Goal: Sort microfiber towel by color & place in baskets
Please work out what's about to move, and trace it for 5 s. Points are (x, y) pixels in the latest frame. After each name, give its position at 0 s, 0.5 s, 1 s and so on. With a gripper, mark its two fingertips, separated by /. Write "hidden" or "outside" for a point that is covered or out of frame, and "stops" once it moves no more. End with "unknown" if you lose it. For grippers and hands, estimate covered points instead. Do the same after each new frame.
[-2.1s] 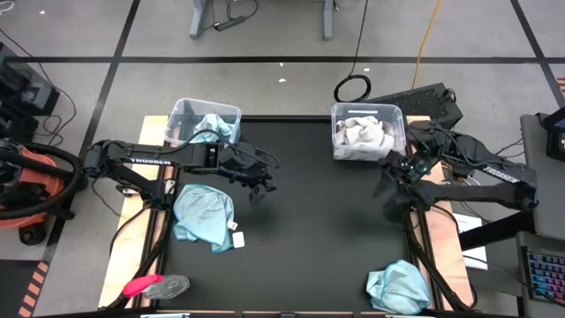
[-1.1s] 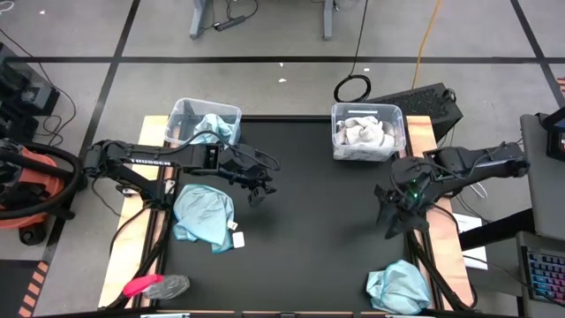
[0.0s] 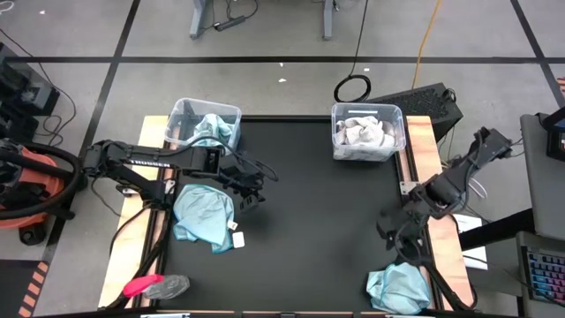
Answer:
light blue microfiber towel: (398, 288) (398, 288) (398, 288) (398, 288) (397, 287) (394, 286) (393, 286) (391, 287) (389, 285) (377, 272) (360, 254)
robot's left gripper: (262, 189)/(265, 200) (262, 191)/(265, 202) (264, 194)/(266, 205) (265, 192)/(267, 204) (267, 194)/(269, 205) (271, 201)/(273, 213) (272, 202)/(274, 214) (272, 202)/(274, 214) (273, 202)/(275, 213) (275, 203)/(277, 214) (280, 201)/(281, 213)
robot's right gripper: (397, 266)/(389, 252) (404, 277)/(397, 262) (406, 288)/(400, 271) (410, 301)/(405, 283) (413, 303)/(409, 286) (405, 297)/(402, 280) (401, 293)/(399, 282) (399, 287)/(399, 286) (399, 284)/(399, 283) (389, 272)/(389, 271) (369, 254)/(369, 253)

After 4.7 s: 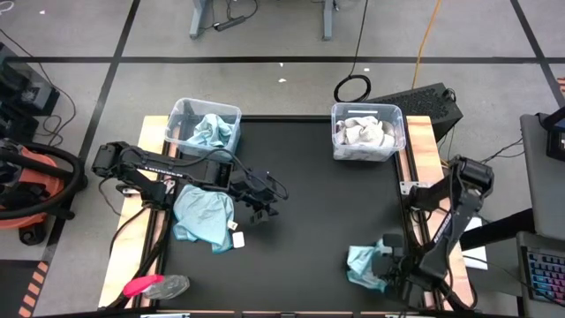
light blue microfiber towel: (371, 265) (353, 247) (343, 238) (336, 230) (329, 217) (321, 203) (316, 191) (314, 181) (307, 174) (306, 172) (292, 157)
robot's left gripper: (277, 202)/(278, 214) (280, 200)/(281, 212) (280, 199)/(281, 212) (281, 198)/(281, 210) (281, 196)/(281, 208) (286, 190)/(288, 202) (305, 169)/(307, 182) (308, 164)/(309, 182) (308, 161)/(310, 178) (308, 165)/(309, 176) (308, 167)/(308, 168)
robot's right gripper: (381, 265)/(381, 264) (363, 248)/(363, 247) (353, 238)/(353, 237) (346, 231)/(346, 231) (340, 221)/(340, 220) (331, 205)/(331, 204) (321, 189)/(322, 188) (318, 183)/(318, 182) (309, 174)/(310, 173) (307, 172)/(307, 171) (306, 174)/(307, 169)

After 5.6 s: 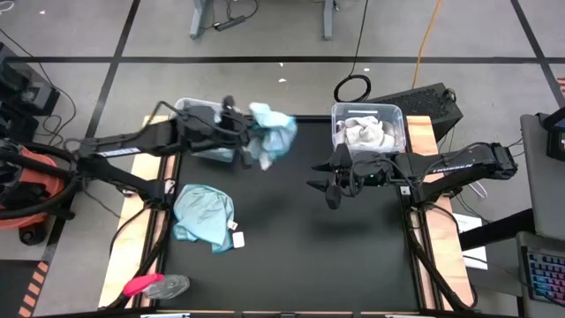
light blue microfiber towel: (269, 134) (225, 116) (204, 113) (198, 119) (191, 125) (191, 129) (194, 130) (197, 130) stops
robot's left gripper: (270, 127)/(270, 128) (221, 101)/(222, 102) (194, 99)/(195, 99) (184, 103)/(185, 103) (186, 113)/(187, 113) (194, 112)/(195, 112) (203, 120)/(204, 120) (209, 126)/(210, 126) (210, 130)/(211, 130) (207, 128)/(210, 130) (203, 120)/(212, 124)
robot's right gripper: (308, 182)/(311, 168) (309, 183)/(313, 170) (311, 184)/(314, 171) (313, 185)/(317, 173) (313, 187)/(316, 175) (314, 190)/(317, 178) (314, 192)/(317, 180) stops

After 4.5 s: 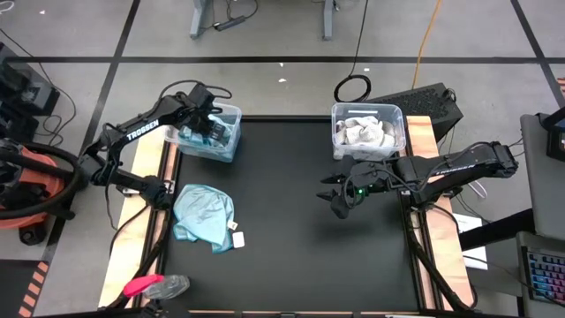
robot's left gripper: (207, 128)/(210, 130) (203, 120)/(212, 124) (197, 127)/(205, 132) (205, 133)/(209, 135) (211, 137)/(214, 139) (213, 138)/(217, 141) stops
robot's right gripper: (317, 195)/(321, 182) (317, 195)/(321, 182) (318, 195)/(321, 182) (317, 195)/(321, 183) (319, 198)/(322, 186) (319, 199)/(322, 186) (320, 199)/(323, 186) (323, 197)/(325, 184) (331, 196)/(332, 182) (340, 188)/(341, 175) (351, 195)/(349, 180)

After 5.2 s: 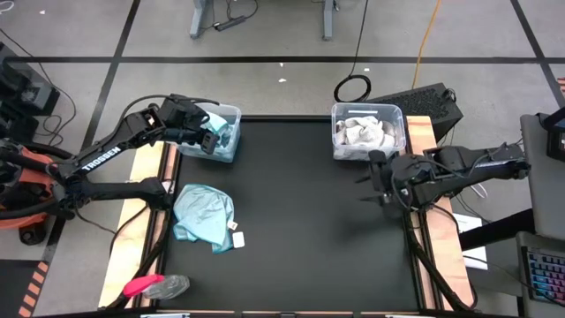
robot's right gripper: (359, 200)/(355, 184) (363, 200)/(358, 185) (362, 204)/(357, 189) (362, 201)/(357, 186) (360, 201)/(357, 186) (358, 200)/(354, 184) (352, 202)/(348, 187) (342, 204)/(339, 189) (342, 218)/(339, 204) (351, 224)/(346, 211) (348, 226)/(343, 212)

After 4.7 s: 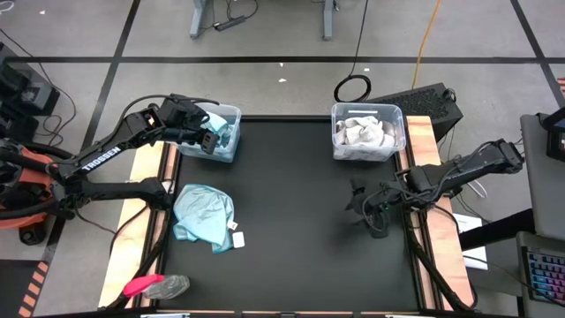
light blue towel with white tags: (205, 217) (205, 217) (205, 217) (205, 217) (205, 217) (205, 217) (205, 217) (207, 218) (209, 219) (215, 220) (224, 223)
robot's left gripper: (214, 133)/(220, 137) (214, 133)/(220, 137) (214, 133)/(220, 137) (214, 133)/(220, 137) (215, 127)/(221, 131) (209, 164)/(211, 170) (204, 182)/(205, 199) (210, 202)/(211, 220) (218, 211)/(223, 227) (227, 222)/(227, 224) (236, 213)/(236, 214)
robot's right gripper: (351, 226)/(346, 212) (344, 226)/(339, 212) (320, 228)/(317, 216) (309, 241)/(305, 231) (302, 232)/(298, 221) (295, 214)/(293, 203) (297, 222)/(296, 210) (302, 230)/(300, 218) stops

